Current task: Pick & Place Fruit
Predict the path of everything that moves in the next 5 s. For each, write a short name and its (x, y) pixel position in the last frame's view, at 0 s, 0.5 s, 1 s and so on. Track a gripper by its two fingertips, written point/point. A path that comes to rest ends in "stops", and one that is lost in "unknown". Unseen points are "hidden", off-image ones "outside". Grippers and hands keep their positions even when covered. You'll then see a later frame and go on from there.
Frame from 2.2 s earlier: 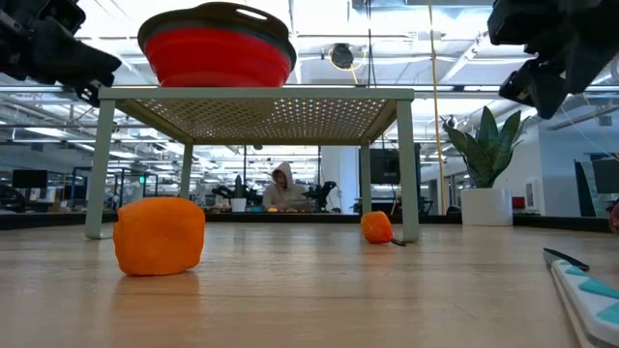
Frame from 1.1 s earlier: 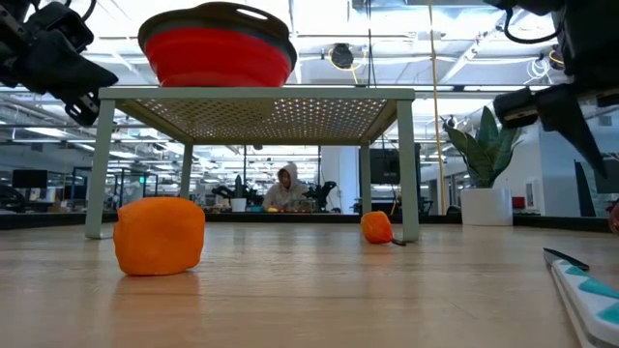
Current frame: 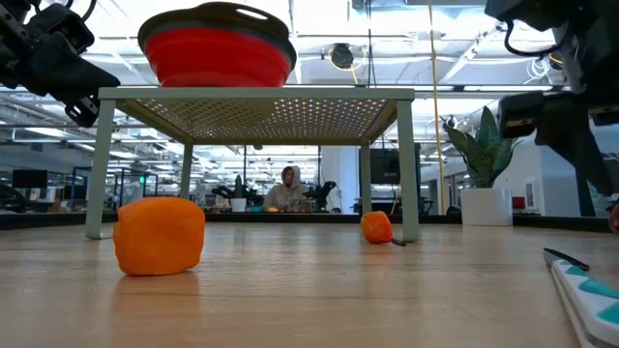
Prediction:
dark red fruit: (617, 217) (609, 218) (599, 219) (570, 196) (510, 138) (450, 79) hidden hidden hidden hidden hidden
robot's right gripper: outside outside outside/(608, 227) (595, 222)/(542, 211) (478, 171)/(463, 158) (425, 81)/(438, 86) outside/(422, 23) outside outside outside outside

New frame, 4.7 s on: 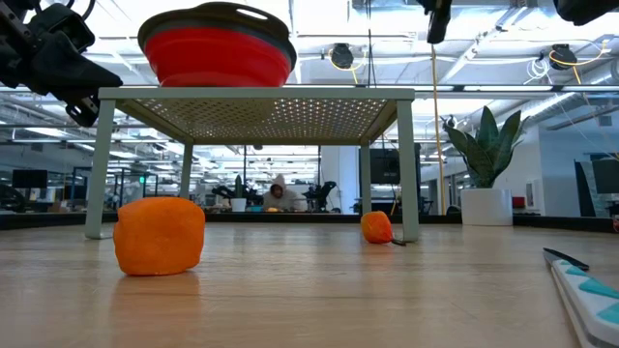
robot's right gripper: outside outside outside outside outside/(250, 9) (239, 25)/(246, 42) (241, 28)/(248, 46) (241, 20)/(250, 42) outside outside outside

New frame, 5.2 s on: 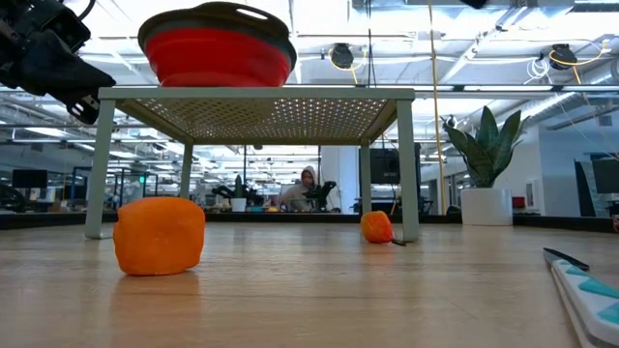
robot's right gripper: outside outside outside outside/(602, 10) outside outside outside outside outside outside outside

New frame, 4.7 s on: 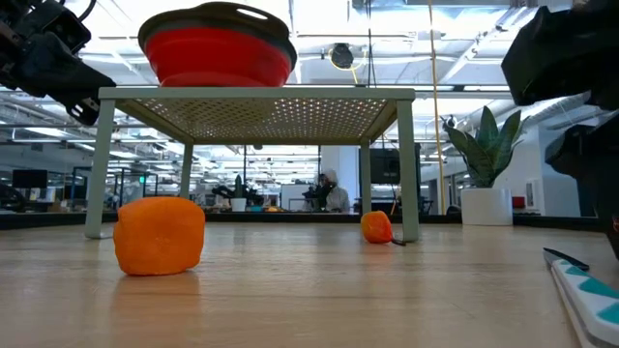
red pomegranate: hidden hidden (614, 211) (591, 117) hidden hidden hidden hidden hidden hidden hidden
robot's left gripper: (112, 85)/(109, 83) (112, 85)/(109, 83) (112, 85)/(109, 83) (112, 85)/(109, 83) (114, 79)/(111, 76) outside outside outside outside outside outside
robot's right gripper: outside outside outside outside/(603, 156) outside outside outside outside outside outside outside

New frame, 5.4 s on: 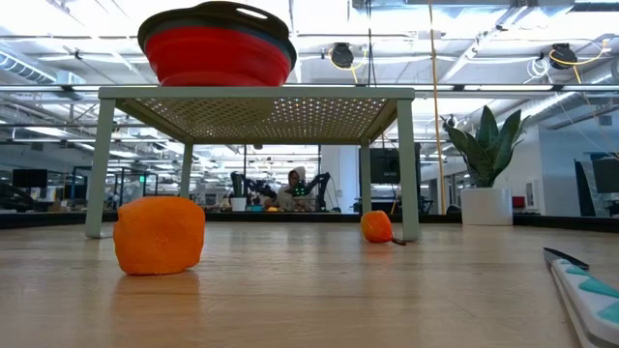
robot's left gripper: outside outside outside outside outside outside outside outside outside outside (251, 3)/outside

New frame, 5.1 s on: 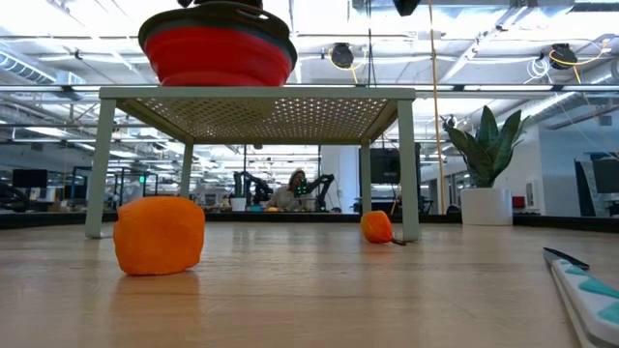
robot's left gripper: (251, 9)/outside (247, 23)/(257, 7) (232, 39)/(244, 23) (230, 71)/(243, 61) (231, 80)/(245, 71) (230, 81)/(248, 69) (214, 44)/(234, 13) outside outside outside outside
robot's right gripper: outside outside outside outside outside outside outside outside outside outside (468, 2)/(467, 3)

